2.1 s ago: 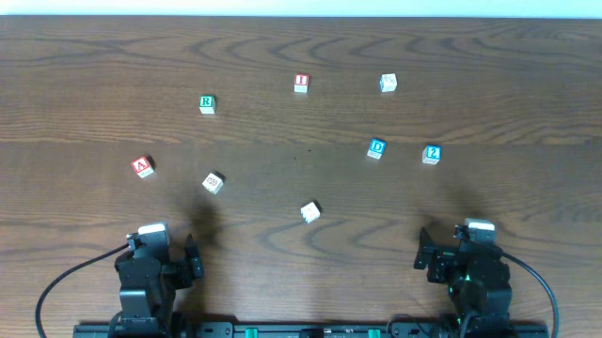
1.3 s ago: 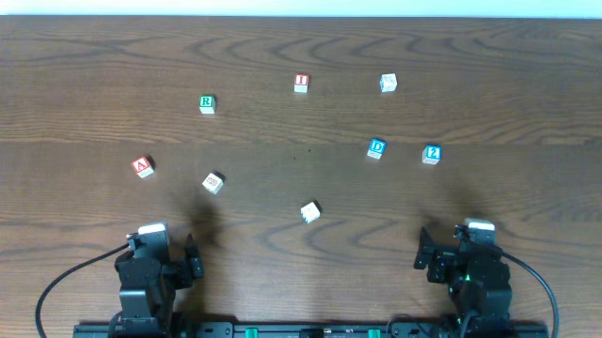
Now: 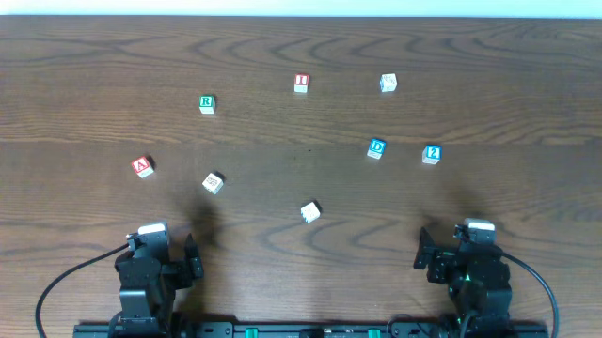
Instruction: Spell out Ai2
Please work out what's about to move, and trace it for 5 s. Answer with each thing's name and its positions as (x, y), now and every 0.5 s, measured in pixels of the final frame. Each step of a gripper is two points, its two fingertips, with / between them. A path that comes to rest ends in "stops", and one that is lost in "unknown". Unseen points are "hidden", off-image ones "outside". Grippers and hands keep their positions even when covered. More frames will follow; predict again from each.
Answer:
robot's right gripper: (424, 230)/(472, 235) (424, 230)/(472, 235) (424, 230)/(472, 235) (424, 224)/(469, 233) (414, 213)/(447, 225) (384, 180)/(415, 178) (335, 113)/(370, 106) (269, 81)/(307, 68) (269, 71)/(307, 61) (283, 79)/(320, 70) (288, 87)/(317, 82)

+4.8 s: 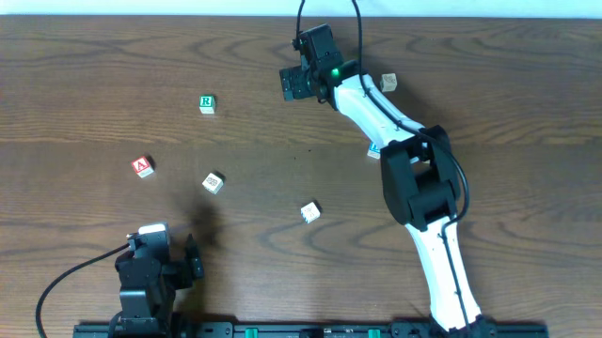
robot's right gripper: (285, 83)/(319, 77) (292, 84)/(312, 82) (295, 81)/(305, 80) (300, 88)/(310, 87) (327, 102)/(339, 101) (310, 152)/(320, 150) (308, 149)/(318, 149) (302, 144)/(313, 144) (304, 147)/(315, 147) stops

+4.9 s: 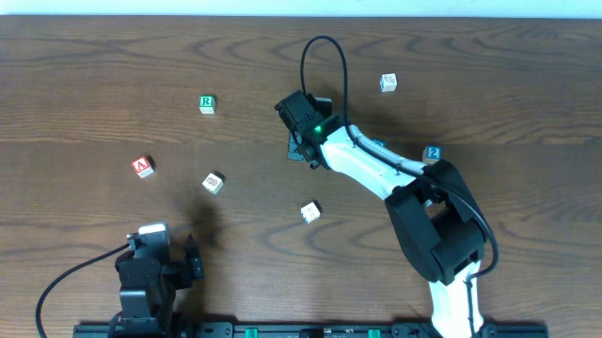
robot's right gripper: (306, 147)/(317, 148) (303, 147)/(320, 148) (298, 119)/(326, 118) (414, 112)/(444, 119) (411, 162)/(438, 169) (421, 153)/(447, 159) (417, 155)/(436, 158) (424, 154)/(434, 155) (395, 110)/(406, 111) (325, 137)/(336, 137) (319, 147)/(329, 147)

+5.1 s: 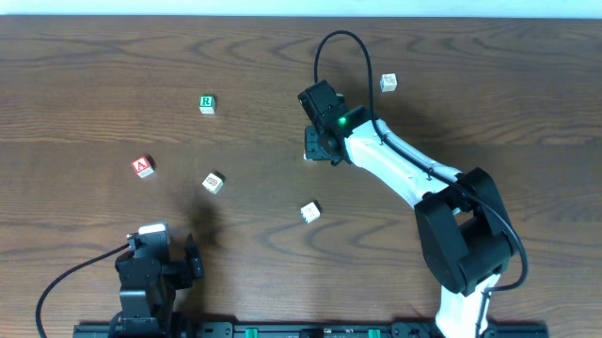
robot's right gripper: (321, 148)/(332, 148) (324, 147)/(334, 147) (324, 148)/(335, 148) (324, 148)/(334, 148) (324, 148)/(334, 148) (323, 148)/(335, 148) (323, 148)/(336, 149) (322, 147)/(337, 148) (322, 128)/(338, 129) (334, 110)/(378, 109) (364, 129)/(416, 126)

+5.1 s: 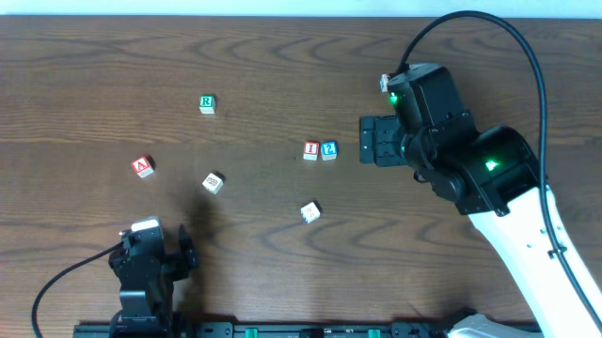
robot's left gripper: (138, 229)/(186, 223) (139, 219)/(184, 207) (131, 221)/(174, 201) (112, 193)/(157, 171) (123, 189)/(162, 165) (130, 179)/(167, 156) (129, 163)/(163, 137) (129, 170)/(160, 141) (137, 164)/(156, 148) (141, 160)/(152, 152) (142, 163)/(151, 156)
robot's right gripper: (365, 132)/(417, 128) (363, 136)/(421, 129) (402, 134)/(466, 132) (444, 232)/(506, 234) (441, 234)/(500, 240) stops

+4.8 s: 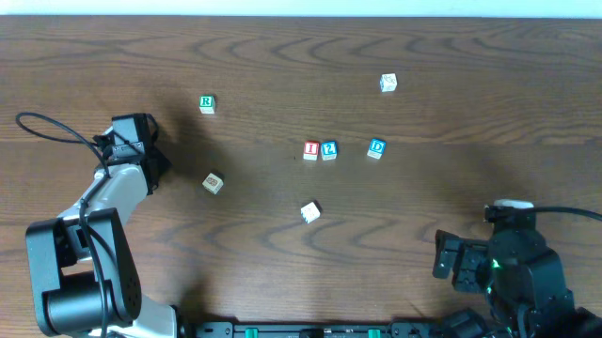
robot's left gripper: (142, 161)/(151, 153) (173, 121)/(184, 116) (277, 139)/(288, 139) (295, 140)/(306, 141) (297, 139)/(308, 140) (297, 142)/(307, 143) (296, 141)/(309, 142) (296, 140)/(311, 141) (298, 131)/(318, 133) (279, 114)/(301, 116) (266, 122)/(286, 123)

